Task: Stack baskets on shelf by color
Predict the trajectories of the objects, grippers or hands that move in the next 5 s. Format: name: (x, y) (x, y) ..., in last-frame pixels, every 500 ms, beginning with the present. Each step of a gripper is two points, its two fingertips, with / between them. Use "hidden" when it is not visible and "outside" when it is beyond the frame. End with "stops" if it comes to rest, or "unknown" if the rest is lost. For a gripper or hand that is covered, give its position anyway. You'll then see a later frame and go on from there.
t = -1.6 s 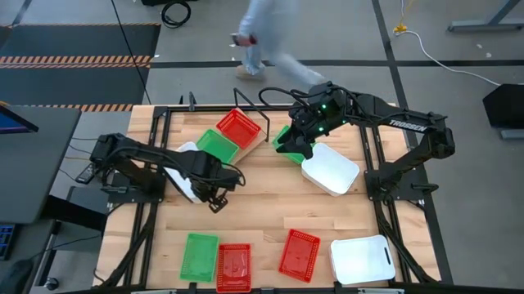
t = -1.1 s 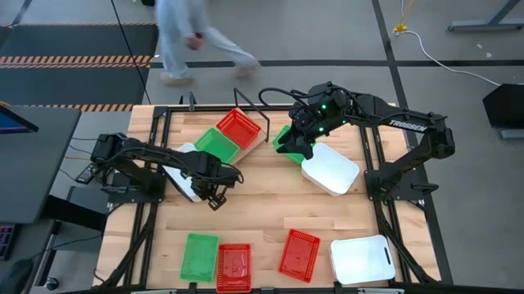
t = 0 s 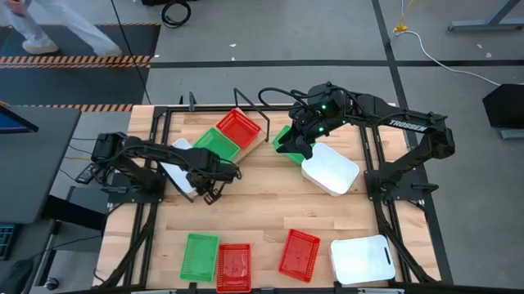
robot's left gripper: (197, 185)/(200, 190) (189, 183)/(192, 188) (191, 183)/(194, 188) (198, 183)/(201, 187) (202, 176)/(204, 179) (223, 173)/(226, 177) (236, 199)/(239, 205) (222, 219)/(223, 226) (223, 228)/(223, 235) (220, 232)/(220, 239) (226, 223)/(228, 229)
robot's right gripper: (277, 152)/(278, 144) (277, 151)/(278, 144) (277, 152)/(278, 144) (277, 152)/(278, 144) (277, 151)/(278, 144) (278, 154)/(279, 146) (315, 162)/(320, 153) (302, 197)/(307, 189) (300, 245)/(304, 235) (304, 247)/(308, 236) (303, 240)/(305, 228)

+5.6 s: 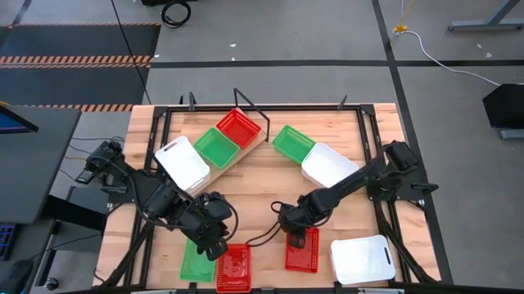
red basket: (302, 248) (283, 238) (256, 204) (246, 173) (248, 161) (250, 159) (252, 158) (255, 156) (250, 150) (250, 148) (244, 147)
robot's left gripper: (226, 229)/(228, 234) (231, 223)/(232, 226) (234, 208)/(236, 212) (230, 200)/(231, 203) (227, 160)/(231, 167) (221, 155)/(233, 160) (220, 155)/(236, 157) (226, 152)/(242, 153) (224, 148)/(240, 151) (232, 143)/(234, 143) (231, 140)/(233, 140)
robot's right gripper: (293, 234)/(295, 225) (283, 219)/(284, 218) (263, 193)/(263, 193) (256, 151)/(256, 151) (259, 157)/(260, 157) (261, 152)/(261, 152) (260, 152)/(261, 152) (268, 148)/(268, 148) (261, 142)/(261, 142) stops

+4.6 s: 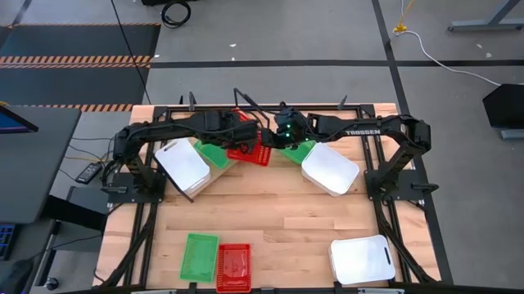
red basket: (250, 148) (242, 147) (236, 140) (237, 129) (240, 125) (240, 125) (241, 126) (240, 128) (239, 130) stops
robot's left gripper: (232, 142)/(234, 143) (229, 139)/(231, 140) (216, 127)/(216, 127) (225, 115)/(225, 116) (233, 114)/(233, 114) (235, 115)/(235, 116) (230, 109)/(230, 109) (232, 114)/(232, 114) (228, 119)/(228, 120) (229, 118)/(233, 121) (226, 113)/(232, 118)
robot's right gripper: (261, 143)/(263, 143) (257, 141)/(265, 142) (258, 146)/(266, 146) (268, 131)/(277, 131) (277, 130)/(284, 127) (281, 137)/(287, 132) stops

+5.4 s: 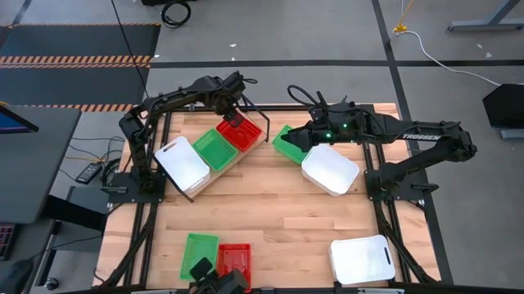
green basket: (295, 145) (295, 145) (295, 145) (295, 145) (295, 145) (295, 145) (295, 145) (294, 145) (290, 146) (279, 149) (269, 151)
robot's left gripper: (226, 111)/(230, 116) (230, 107)/(235, 112) (233, 107)/(238, 112) (227, 111)/(232, 116) (260, 144)/(262, 152) (280, 143)/(279, 153) (285, 148)/(282, 157) (285, 149)/(283, 157) (284, 154)/(282, 161) (289, 157)/(288, 158) (280, 162)/(279, 163)
robot's right gripper: (281, 136)/(287, 132) (282, 135)/(288, 131) (282, 134)/(288, 131) (282, 130)/(288, 126) (302, 121)/(302, 115) (335, 109)/(331, 103) (322, 111)/(320, 108) (318, 114)/(317, 111) (318, 115)/(316, 112) (318, 115)/(316, 112) (333, 112)/(329, 107)

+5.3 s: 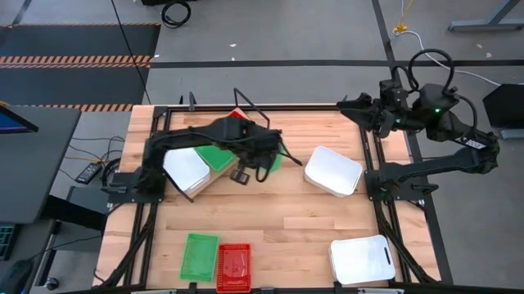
green basket: (263, 153) (249, 146) (237, 145) (226, 146) (215, 147) stops
robot's left gripper: (256, 160)/(256, 161) (243, 152)/(243, 153) (205, 158)/(205, 159) (207, 153)/(207, 154) (207, 154)/(207, 155) (211, 154)/(209, 157) (227, 145)/(226, 151) (227, 153)/(232, 161) (226, 157)/(235, 167) (225, 163)/(228, 167) (223, 166)/(223, 167)
robot's right gripper: (341, 110)/(336, 104) (335, 115)/(331, 109) (333, 118)/(329, 111) (325, 110)/(324, 105) (318, 112)/(318, 107) (318, 112)/(318, 107) (318, 112)/(318, 107) (318, 113)/(318, 108) stops

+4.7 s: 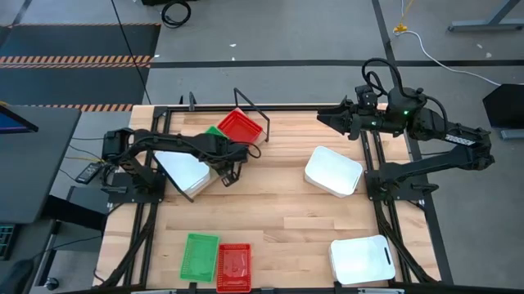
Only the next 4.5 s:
robot's left gripper: (224, 165)/(225, 167) (223, 165)/(224, 166) (225, 163)/(226, 164) (221, 162)/(222, 164) (221, 162)/(222, 164) (219, 162)/(222, 165) (235, 167)/(239, 174) (223, 218)/(225, 227) (233, 221)/(237, 229) (258, 181)/(261, 189)
robot's right gripper: (317, 116)/(317, 111) (317, 116)/(317, 111) (317, 117)/(317, 112) (317, 118)/(317, 112) (317, 118)/(317, 112) (317, 118)/(317, 112) (317, 120)/(317, 114) (318, 137)/(317, 129) (337, 166)/(343, 156) (344, 175)/(357, 171)

